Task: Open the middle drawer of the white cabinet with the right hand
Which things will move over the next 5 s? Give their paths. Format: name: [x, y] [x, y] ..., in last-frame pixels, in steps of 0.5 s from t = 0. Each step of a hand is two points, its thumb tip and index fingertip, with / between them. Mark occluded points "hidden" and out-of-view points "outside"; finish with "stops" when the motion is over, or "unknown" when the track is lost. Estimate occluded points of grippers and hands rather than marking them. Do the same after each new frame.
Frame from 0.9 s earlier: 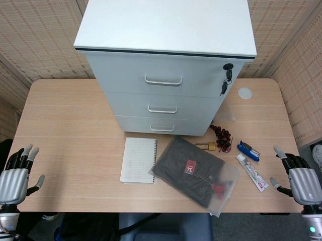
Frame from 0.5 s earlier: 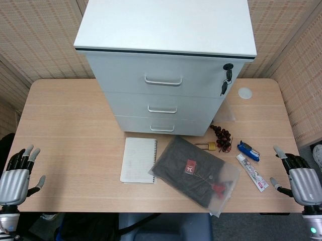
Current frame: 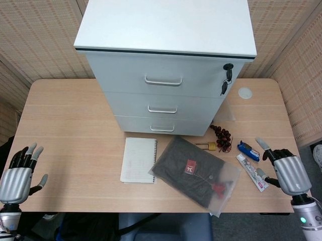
white middle drawer: [163, 106] [163, 106] [163, 106] [163, 106] [163, 106] [163, 108] [162, 112] [162, 116] [161, 121] [161, 124] [160, 127]
right robot hand: [258, 169]/[257, 138] [224, 147]/[212, 125] [202, 135]/[188, 116] [190, 130]/[176, 111] [184, 126]/[171, 110] [182, 128]/[170, 114] [182, 135]/[170, 121] [181, 143]/[168, 130] [181, 152]/[167, 140] [180, 159]/[165, 146] [180, 166]/[163, 153]

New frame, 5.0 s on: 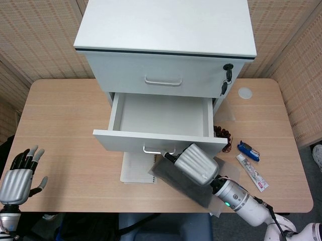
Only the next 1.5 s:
right robot hand: [180, 166]/[163, 153] [180, 171]/[162, 158] [181, 177]/[160, 161] [233, 164]/[220, 143]

